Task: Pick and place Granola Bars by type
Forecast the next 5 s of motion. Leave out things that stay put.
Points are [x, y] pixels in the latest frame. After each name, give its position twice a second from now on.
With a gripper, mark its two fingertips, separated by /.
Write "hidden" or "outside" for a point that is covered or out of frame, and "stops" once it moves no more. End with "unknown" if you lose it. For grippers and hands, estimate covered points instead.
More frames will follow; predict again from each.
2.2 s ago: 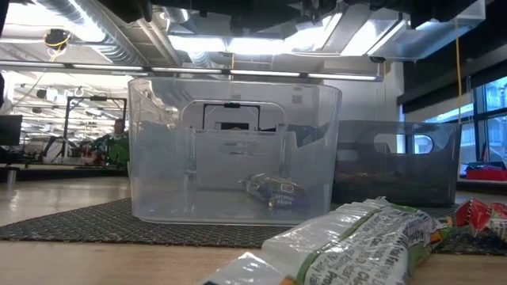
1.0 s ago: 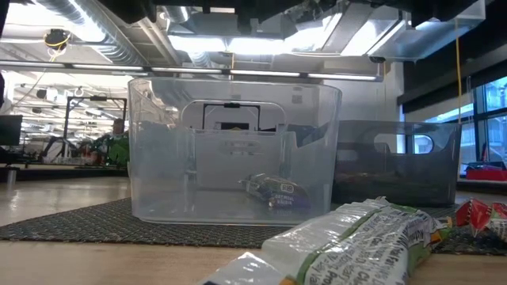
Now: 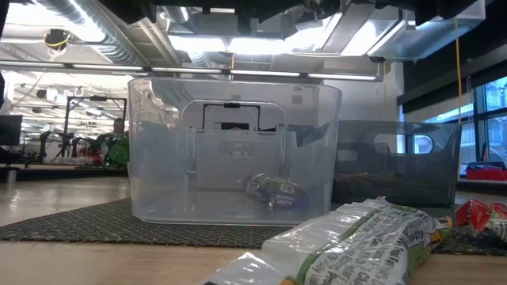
green and blue granola bar: hidden hidden [274, 30] [268, 50] [261, 70] [255, 89] [246, 131] [243, 156] [227, 177] [223, 182] [224, 183]
robot's left gripper: outside [312, 28]/[317, 22] [267, 66]/[264, 64] [242, 82]/[235, 81] [243, 82]/[232, 84] [235, 106]/[222, 106] [228, 143]/[213, 144] [232, 145]/[220, 147] [234, 144]/[219, 147] [249, 74]/[239, 67] [255, 31]/[254, 23]
robot's right gripper: outside outside [350, 11]/[336, 26] [352, 15]/[338, 31] [352, 17]/[339, 32] [352, 17]/[339, 32] [353, 18]/[339, 34] [354, 20]/[340, 36] [357, 25]/[343, 40] [375, 28]/[363, 52] [485, 108]/[494, 119]

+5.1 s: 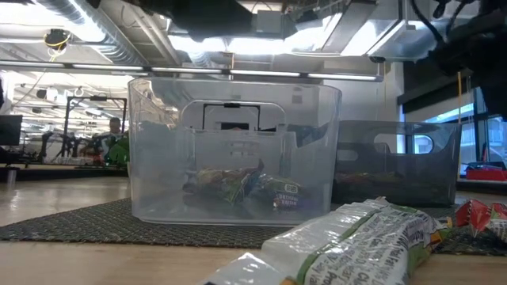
robot's right gripper: [498, 112]/outside [504, 111]/outside outside outside outside outside outside outside outside outside outside

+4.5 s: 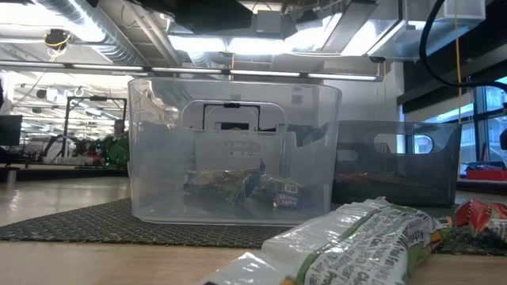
silver granola bar: hidden hidden hidden hidden hidden [463, 116] [360, 87] [286, 72] [259, 106] [250, 122] [246, 128]
robot's right gripper: outside outside outside outside outside [471, 124]/[481, 126] [365, 95]/[371, 98] [282, 68]/[286, 73] [249, 109]/[253, 112] [249, 139]/[254, 141] [248, 141]/[253, 142]

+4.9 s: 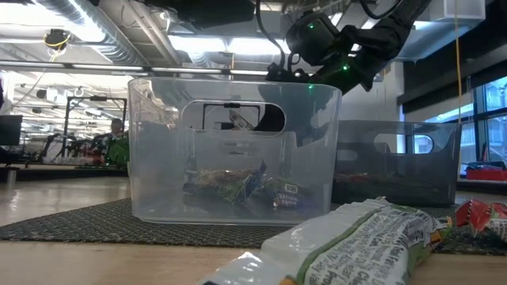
robot's left gripper: [254, 17]/[254, 11] [254, 17]/[254, 11] [255, 9]/[254, 1] [254, 4]/outside [254, 4]/outside [254, 5]/outside outside stops
robot's right gripper: [248, 141]/[253, 142] [251, 126]/[257, 128] [337, 78]/[337, 84] [437, 79]/[418, 90] outside outside outside outside outside outside outside

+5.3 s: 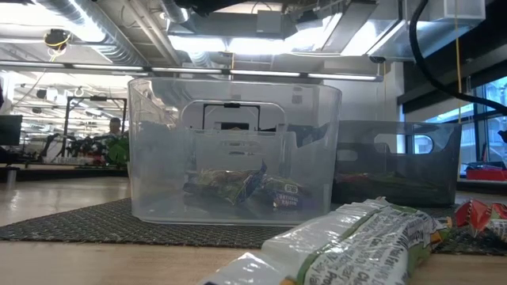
red granola bar: hidden hidden hidden hidden [378, 102] [365, 137] [368, 149] [368, 167] stops
robot's right gripper: outside outside outside [442, 58]/[437, 73] [363, 107]/[364, 112] [358, 138]/[359, 141] [361, 138]/[361, 141] [341, 107]/[340, 114] [404, 30]/[384, 48] outside outside

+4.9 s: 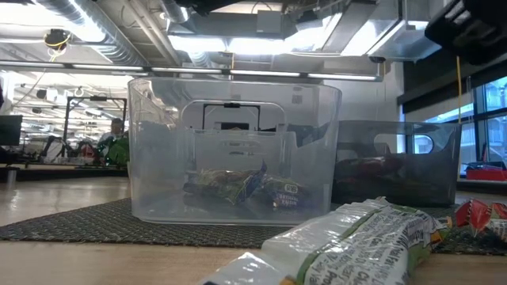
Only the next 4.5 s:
red granola bar: [485, 219] [485, 219] [485, 219] [486, 220] [491, 206] [457, 107] [414, 102] [397, 128] [390, 151] [390, 162]
robot's right gripper: outside outside outside outside outside outside [410, 101]/[406, 94] [384, 140]/[385, 131] [369, 152]/[372, 145] [375, 152]/[372, 140]

